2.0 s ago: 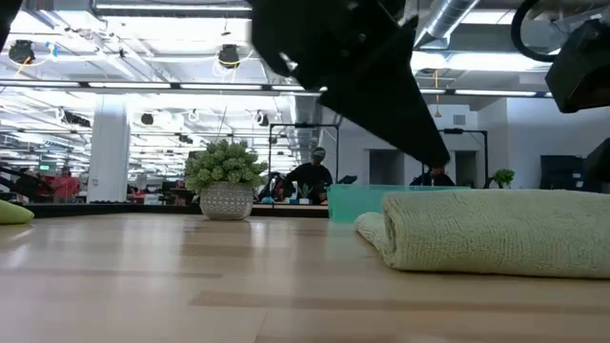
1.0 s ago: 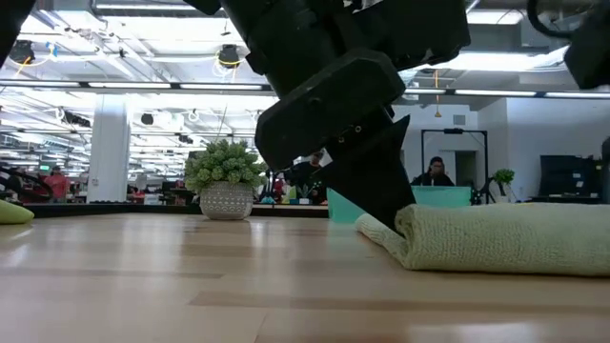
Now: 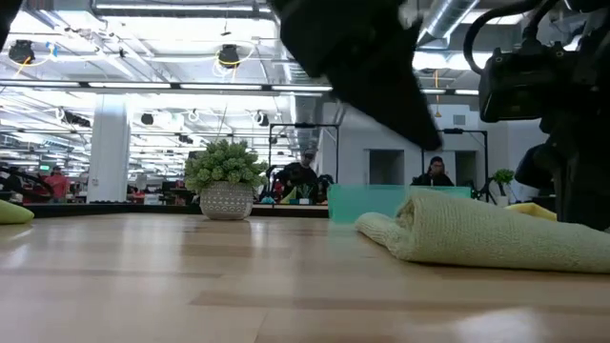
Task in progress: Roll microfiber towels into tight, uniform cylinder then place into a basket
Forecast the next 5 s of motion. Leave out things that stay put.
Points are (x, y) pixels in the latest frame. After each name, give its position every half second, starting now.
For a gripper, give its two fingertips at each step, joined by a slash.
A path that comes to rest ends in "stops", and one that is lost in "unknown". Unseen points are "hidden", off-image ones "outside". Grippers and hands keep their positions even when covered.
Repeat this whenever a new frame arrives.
light green microfiber towel: (510, 235) (515, 244) (515, 245) (515, 243) (515, 243) (523, 236) (538, 225) (543, 232) (536, 232) (526, 229) (524, 232)
robot's left gripper: (428, 153)/(428, 153) (413, 243)/(413, 243) (411, 244)/(411, 244) (410, 245)/(410, 245) (410, 245)/(410, 245) (443, 178)/(444, 179) (495, 204)/(495, 205) (508, 213)/(508, 213) (487, 132)/(487, 132) (528, 103)/(528, 103) (442, 199)/(442, 199)
robot's right gripper: (577, 243)/(573, 245) (591, 246)/(587, 248) outside/(603, 238) outside/(608, 181) outside/(550, 250) outside/(608, 252) outside outside outside (581, 241)/(573, 243) (585, 243)/(569, 247)

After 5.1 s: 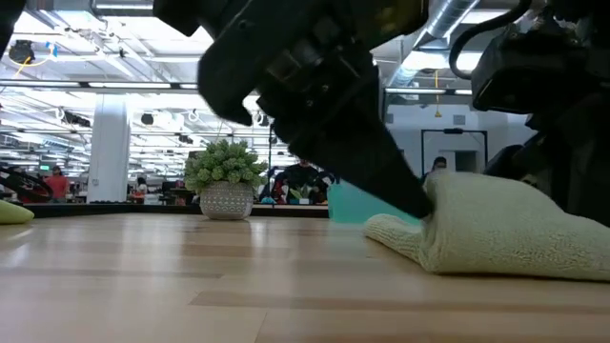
robot's left gripper: (426, 213)/(426, 213) (385, 150)/(385, 150) (468, 199)/(468, 199) (438, 224)/(438, 224) (437, 225)/(437, 225) (501, 159)/(502, 159) (467, 192)/(467, 192) (448, 211)/(448, 211) (444, 215)/(444, 215) (431, 224)/(431, 224) (429, 225)/(429, 225)
robot's right gripper: (579, 242)/(558, 247) (552, 238)/(528, 246) (554, 242)/(533, 248) (567, 228)/(538, 239) outside outside outside outside outside outside outside/(583, 163)

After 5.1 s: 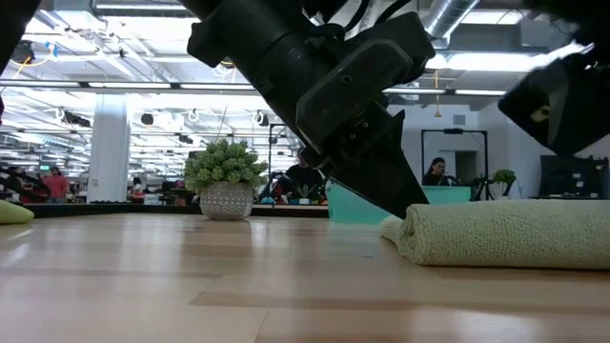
light green microfiber towel: (522, 234) (522, 238) (527, 230) (535, 224) (544, 224) (545, 227) (540, 229) (531, 229) (519, 228) (513, 229) (510, 232)
robot's left gripper: (429, 225)/(429, 225) (428, 225)/(429, 226) (462, 167)/(462, 167) (494, 255)/(494, 255) (497, 214)/(497, 214) (414, 253)/(414, 253) (438, 231)/(438, 232) (435, 223)/(435, 223) (414, 197)/(414, 197) (469, 124)/(469, 124) (396, 230)/(396, 230)
robot's right gripper: outside/(567, 151) outside/(567, 218) outside/(608, 230) outside outside outside outside outside (564, 219)/(550, 221) (554, 217)/(509, 223) (545, 218)/(509, 221)

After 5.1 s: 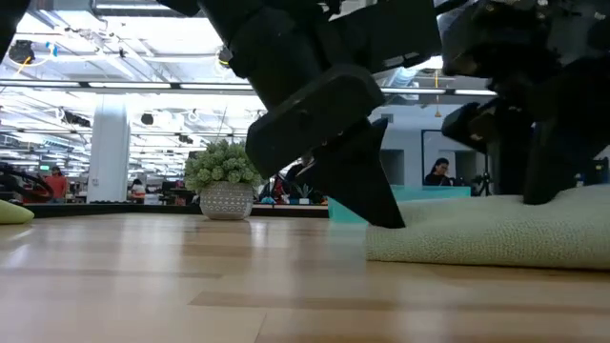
light green microfiber towel: (510, 232) (508, 230) (506, 227) (507, 237) (509, 232) (507, 233) (512, 226) (528, 216) (529, 223) (524, 225) (522, 229)
robot's left gripper: (394, 232)/(394, 233) (397, 232)/(397, 232) (453, 178)/(453, 178) (399, 241)/(399, 241) (403, 242)/(403, 242) (405, 241)/(405, 241) (456, 150)/(456, 150) (457, 246)/(457, 246) (415, 224)/(415, 224) (489, 102)/(489, 102) (491, 182)/(491, 182)
robot's right gripper: (538, 205)/(506, 208) outside outside outside outside/(553, 173) (554, 253)/(505, 235) (587, 235)/(582, 234) outside (594, 239)/(586, 239) (580, 238)/(569, 238) (572, 238)/(561, 238)

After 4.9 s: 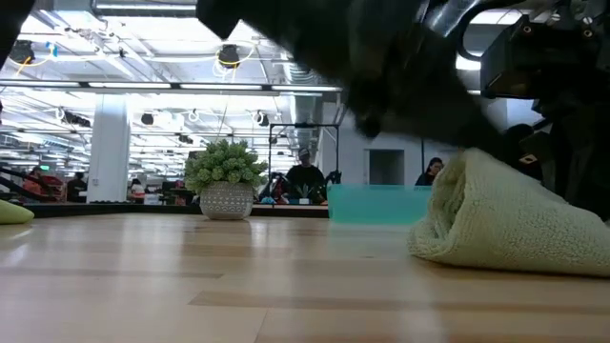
light green microfiber towel: (522, 226) (523, 236) (524, 230) (522, 230) (521, 230) (521, 230) (514, 232) (510, 232) (510, 235) (510, 234) (480, 207)
robot's left gripper: (511, 151)/(511, 151) (451, 229)/(451, 229) (450, 230)/(451, 230) (434, 173)/(435, 173) (430, 205)/(430, 205) (421, 172)/(421, 172) (425, 211)/(425, 211) (402, 138)/(402, 138) (390, 106)/(390, 106) (318, 96)/(318, 97) (220, 64)/(220, 64)
robot's right gripper: (572, 238)/(561, 238) (583, 237)/(558, 239) outside/(593, 175) outside outside (606, 161)/(580, 172) (583, 218)/(565, 221) (532, 160)/(501, 182) (545, 262)/(518, 261) (535, 263)/(532, 263) (443, 149)/(443, 150)

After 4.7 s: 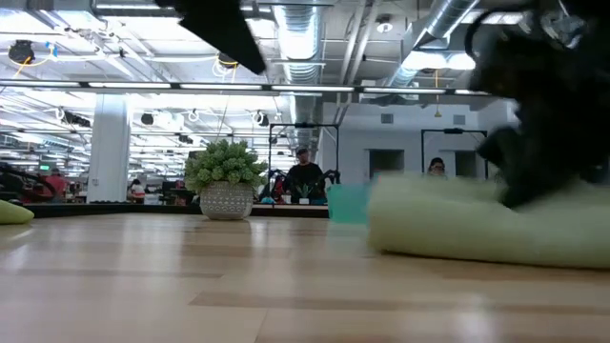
light green microfiber towel: (499, 223) (467, 196) (442, 181) (450, 212) (445, 213) (440, 214) (438, 215) (413, 218) (401, 219) (395, 219) (391, 220)
robot's left gripper: (263, 72)/(263, 72) (216, 63)/(216, 63) (224, 61)/(224, 61) (297, 66)/(297, 66) (361, 85)/(361, 85) (354, 118)/(354, 118) (381, 149)/(381, 149) (335, 207)/(336, 207) (341, 156)/(341, 156) (320, 207)/(320, 207) (331, 156)/(331, 156)
robot's right gripper: (506, 217)/(501, 218) (419, 120)/(419, 122) (421, 141)/(419, 144) (427, 187)/(422, 193) (407, 146)/(384, 186) (413, 186)/(391, 204) (427, 105)/(399, 133) (451, 179)/(423, 189) (431, 161)/(407, 176) (407, 168)/(379, 169) (390, 204)/(384, 204)

